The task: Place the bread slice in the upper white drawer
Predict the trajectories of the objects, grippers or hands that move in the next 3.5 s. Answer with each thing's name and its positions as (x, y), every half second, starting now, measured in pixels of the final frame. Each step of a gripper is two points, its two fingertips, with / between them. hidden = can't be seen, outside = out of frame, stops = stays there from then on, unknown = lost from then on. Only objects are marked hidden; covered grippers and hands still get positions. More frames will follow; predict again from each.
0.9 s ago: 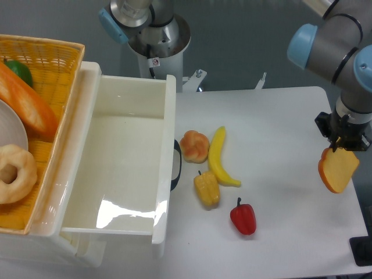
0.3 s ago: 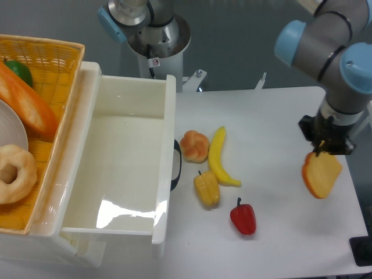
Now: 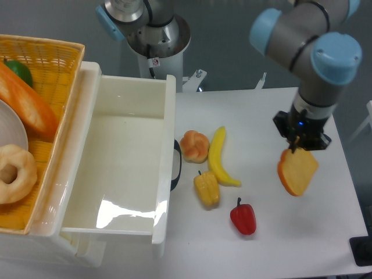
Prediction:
bread slice: (298, 171) (251, 141) (174, 136) (157, 161) (141, 185) (131, 205) stops
gripper: (292, 150)/(292, 150) (245, 115)/(245, 115) (170, 111)/(170, 111) (110, 109)/(110, 109) (126, 121)/(96, 103) (175, 126)/(137, 110) (263, 116)/(225, 103) (287, 148)/(254, 130)

